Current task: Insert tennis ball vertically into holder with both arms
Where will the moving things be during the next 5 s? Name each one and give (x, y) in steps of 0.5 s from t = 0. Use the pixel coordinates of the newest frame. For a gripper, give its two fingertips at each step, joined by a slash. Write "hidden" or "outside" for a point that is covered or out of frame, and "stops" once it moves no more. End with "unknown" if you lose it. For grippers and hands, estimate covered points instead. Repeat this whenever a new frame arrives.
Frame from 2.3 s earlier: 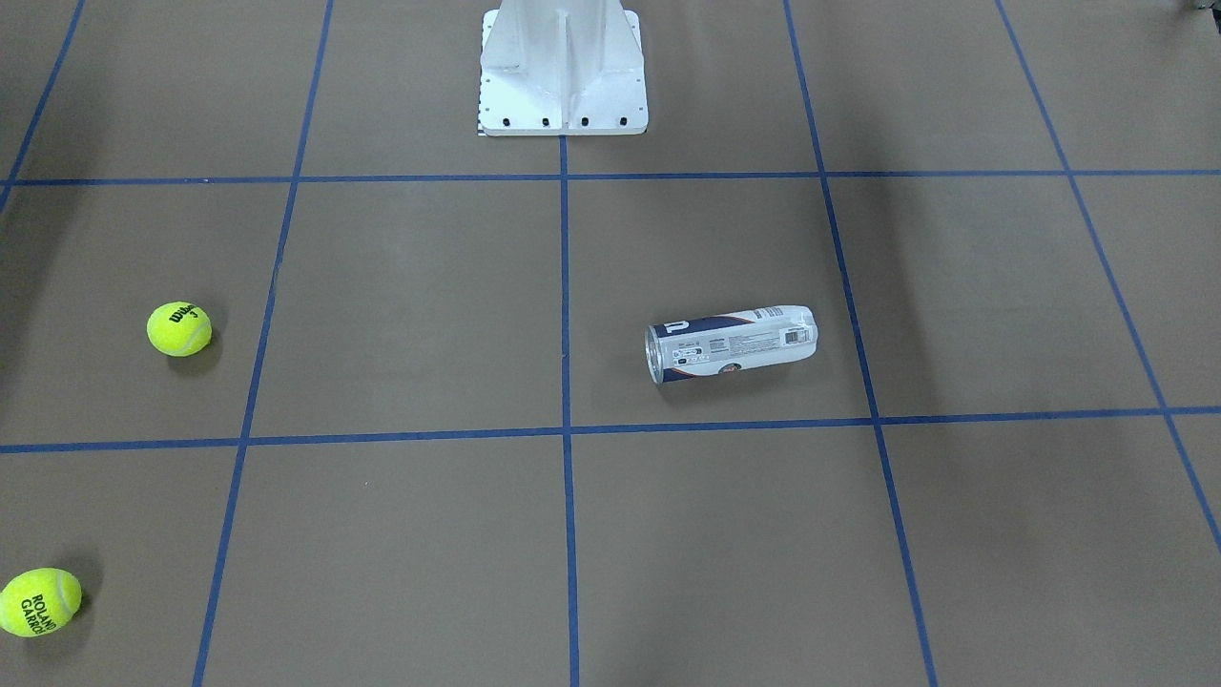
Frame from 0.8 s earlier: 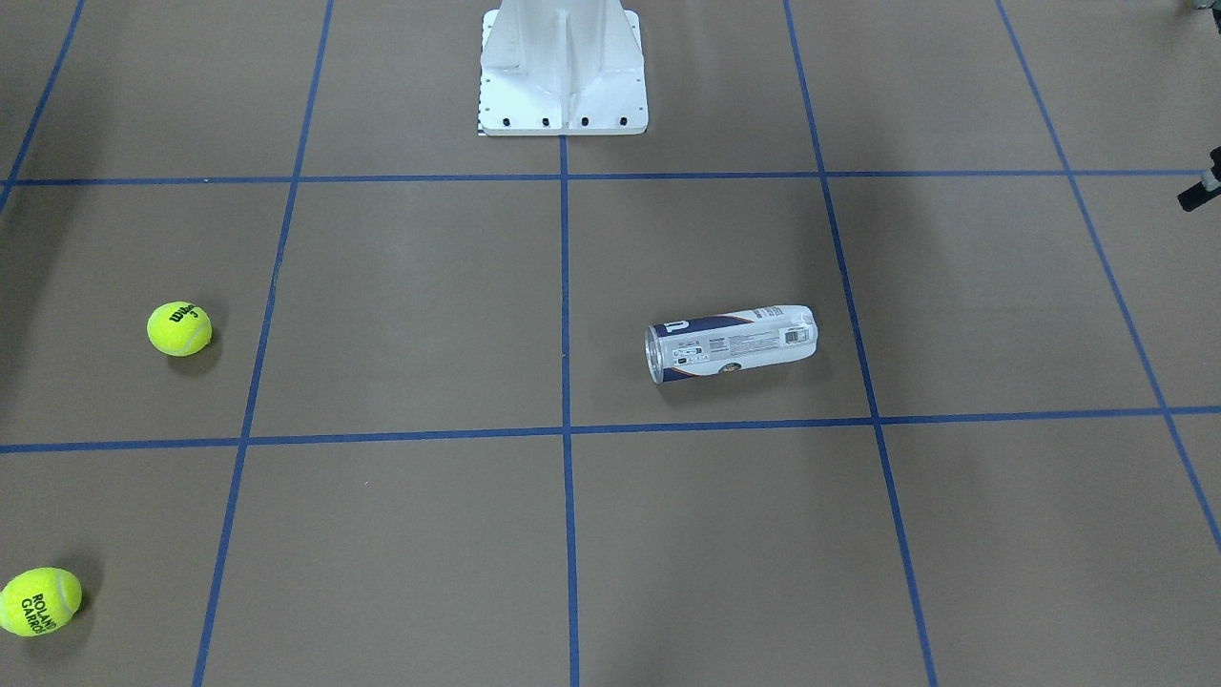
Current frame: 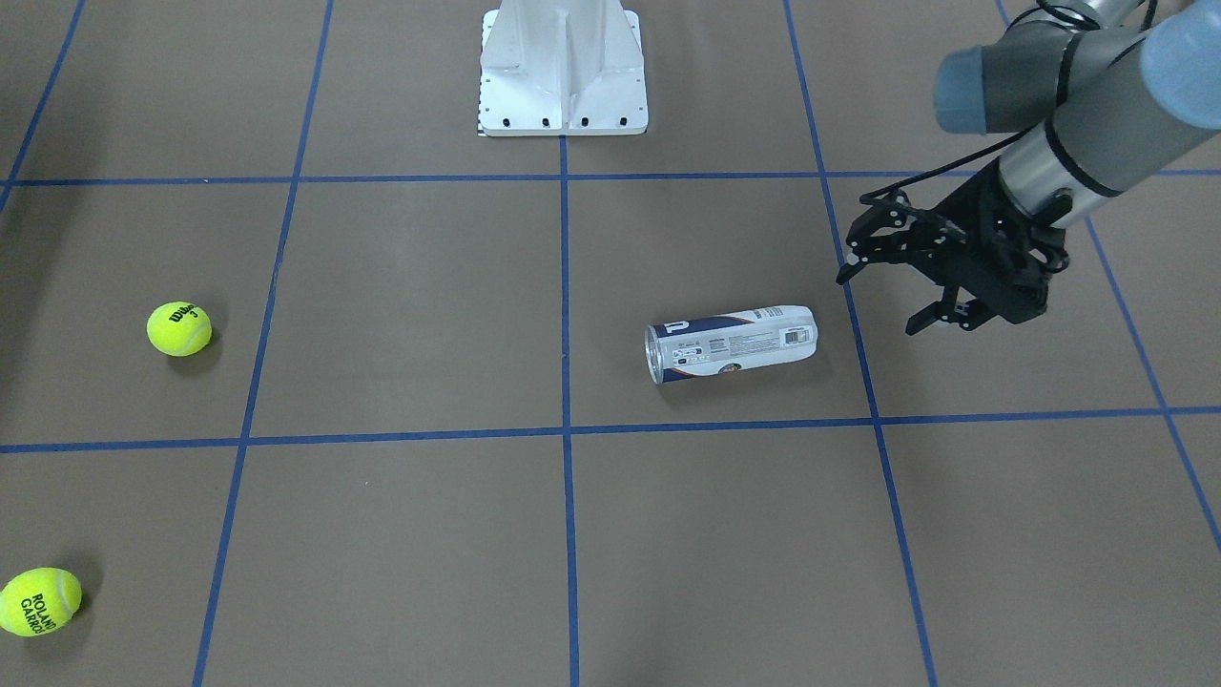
robot's left gripper: (907, 329)/(841, 280) (795, 343)/(740, 287) (711, 336)/(678, 283) (667, 346)/(646, 294) (663, 352)/(645, 302) (667, 359)/(652, 309) (670, 368)/(655, 318) (664, 373)/(650, 323) stops

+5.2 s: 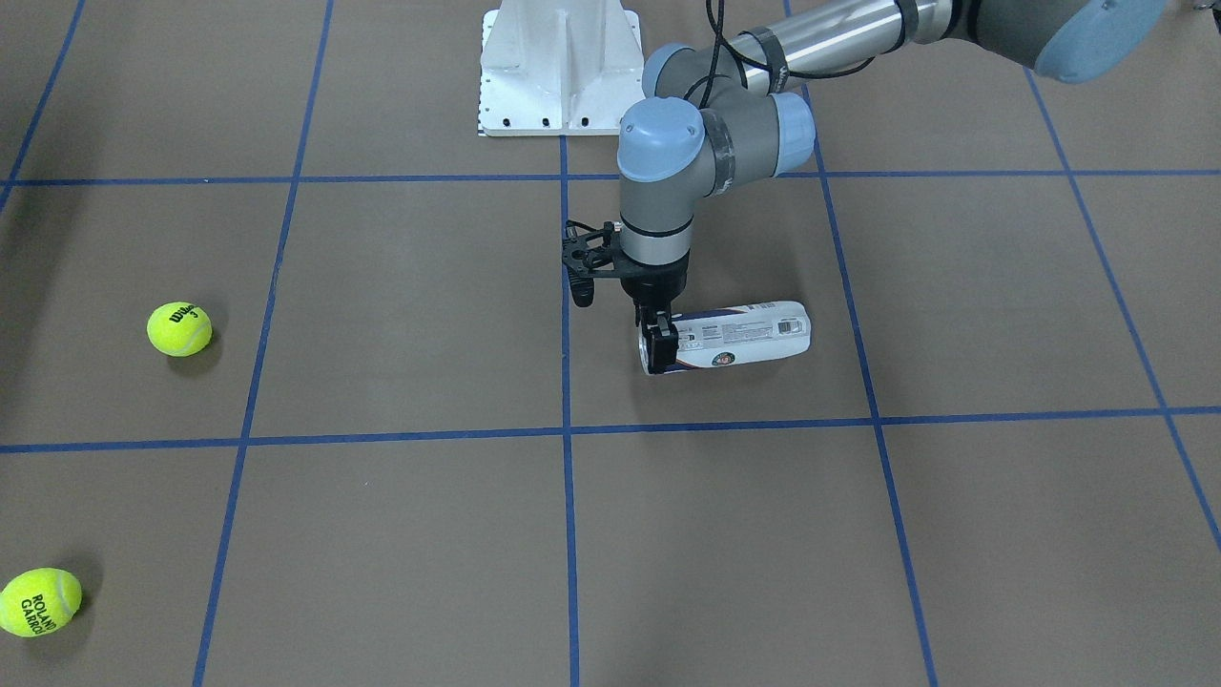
clear tennis ball can: (725, 336) (696, 309) (669, 288) (646, 280) (641, 286) (647, 300) (653, 315) (650, 321) (639, 317) stops
robot's left gripper: (652, 371)/(640, 329) (628, 342)/(607, 299) (610, 298)/(567, 255) (641, 287)/(583, 240) (698, 316)/(638, 266) (699, 322)/(645, 275) (694, 320)/(641, 273) (681, 317)/(629, 271) (675, 316)/(624, 270) (672, 318)/(622, 273) (665, 323)/(616, 278)

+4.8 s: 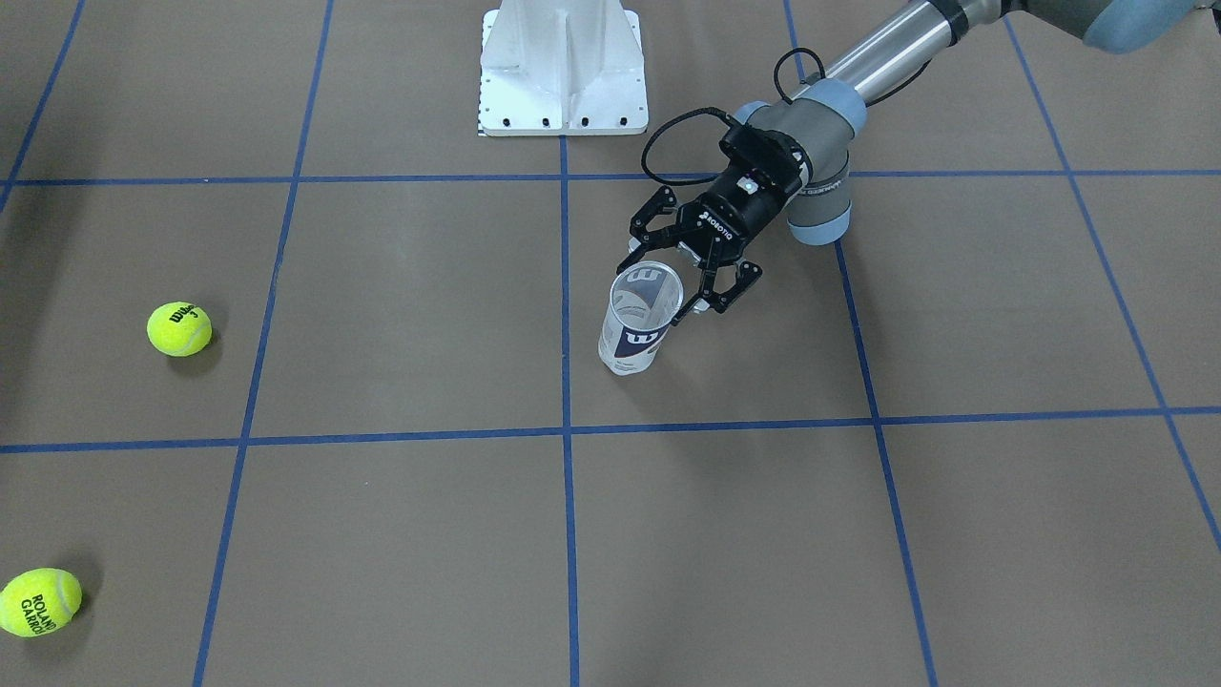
clear tennis ball can: (639, 319) (631, 314) (623, 310) stops
robot's left gripper: (670, 322)/(621, 278) (660, 320)/(605, 269) (665, 319)/(604, 263) (662, 304)/(600, 245) (666, 275)/(605, 213) (754, 243)/(690, 185) (806, 263)/(743, 212) (781, 285)/(723, 236) (718, 308)/(666, 259) (697, 317)/(647, 269) (690, 324)/(641, 276)
robot's right gripper: outside outside outside outside outside outside outside outside (75, 295)/outside (132, 303)/(47, 307) (165, 321)/(82, 325)

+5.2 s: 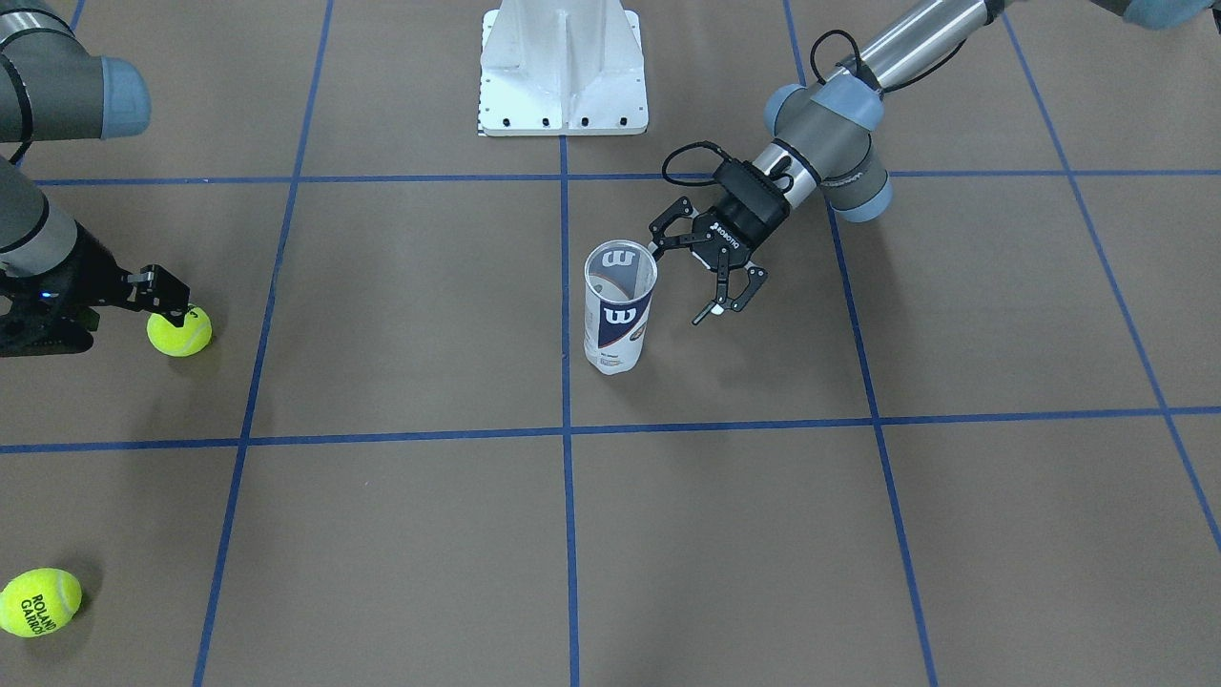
yellow tennis ball: (179, 328) (179, 328) (179, 328) (180, 329) (182, 333) (183, 338) (186, 341) (201, 335) (216, 329) (227, 325) (235, 323)
robot's left gripper: (691, 324)/(641, 276) (693, 325)/(644, 277) (697, 327)/(648, 280) (699, 329)/(650, 282) (700, 330)/(651, 283) (697, 331)/(648, 285) (675, 330)/(627, 283) (673, 337)/(622, 292) (667, 341)/(617, 296) (655, 337)/(605, 292) (645, 341)/(596, 296)
robot's right gripper: (169, 324)/(87, 327) (189, 322)/(110, 326) (204, 326)/(127, 331) (207, 333)/(131, 339) (196, 336)/(142, 342) (181, 339)/(124, 348) (203, 346)/(143, 357) (222, 336)/(161, 350) (238, 331)/(178, 346) (250, 329)/(189, 345) (259, 325)/(198, 341)

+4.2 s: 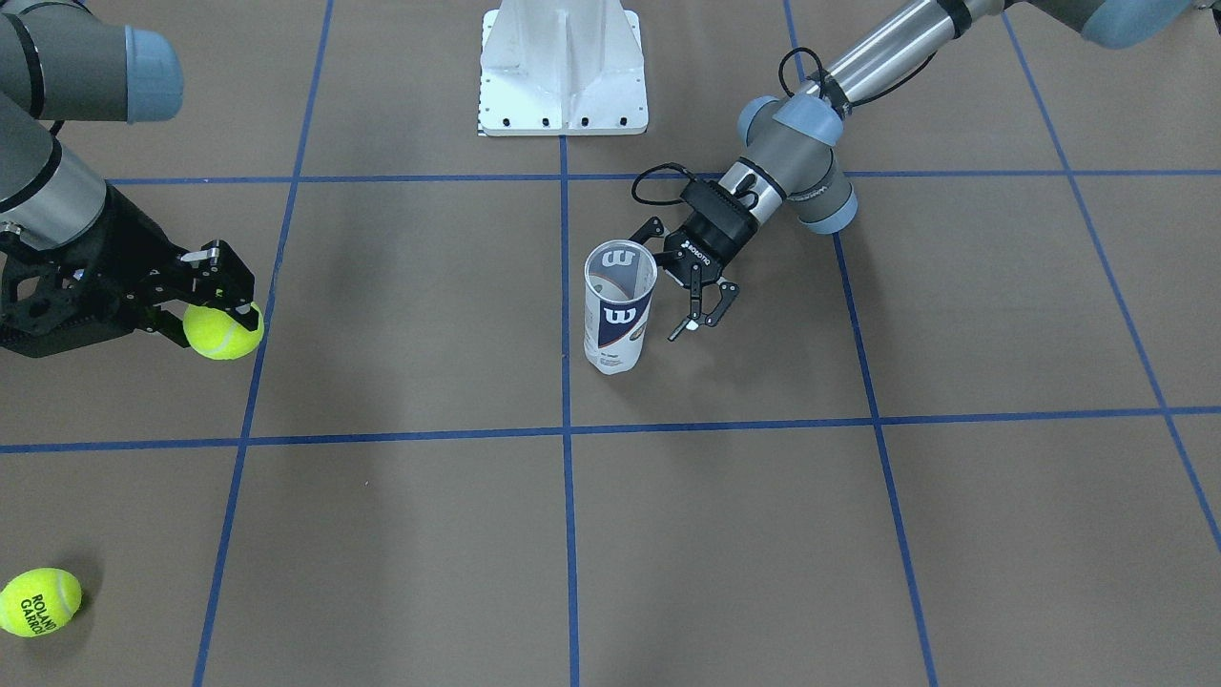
yellow tennis ball: (223, 326) (231, 324) (239, 322) (252, 318) (286, 306) (321, 293) (366, 276) (434, 252) (502, 228) (548, 236) (587, 252)
robot's left gripper: (664, 340)/(613, 295) (650, 337)/(600, 291) (641, 346)/(591, 301) (634, 350)/(583, 305) (632, 353)/(581, 308) (634, 357)/(582, 314) (621, 361)/(569, 318) (616, 362)/(568, 322) (609, 361)/(571, 329) stops
robot's right gripper: (247, 329)/(186, 344) (253, 327)/(193, 343) (263, 324)/(203, 340) (272, 322)/(212, 339) (314, 311)/(257, 327) (344, 301)/(287, 317) (371, 284)/(314, 302) (402, 270)/(345, 289) (515, 230)/(456, 250) (608, 236)/(549, 256) (622, 258)/(563, 275)

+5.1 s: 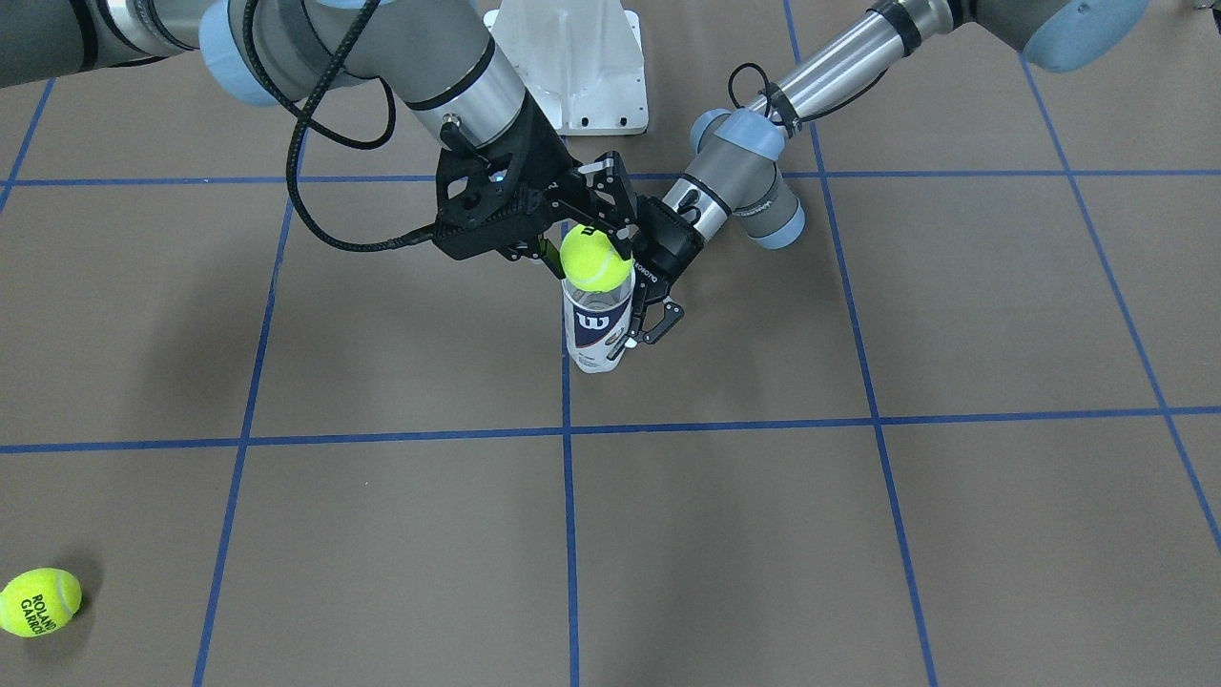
yellow tennis ball: (595, 256) (597, 265) (599, 275) (601, 284) (600, 297) (599, 309) (599, 317) stops
robot's right gripper: (625, 261)/(566, 278) (632, 270)/(574, 287) (643, 259)/(561, 284) (650, 248)/(570, 273) (624, 266)/(613, 270) (611, 287)/(611, 287) (613, 286)/(613, 286) (486, 354)/(485, 354) (195, 464)/(110, 480) (44, 551)/outside (30, 563)/outside

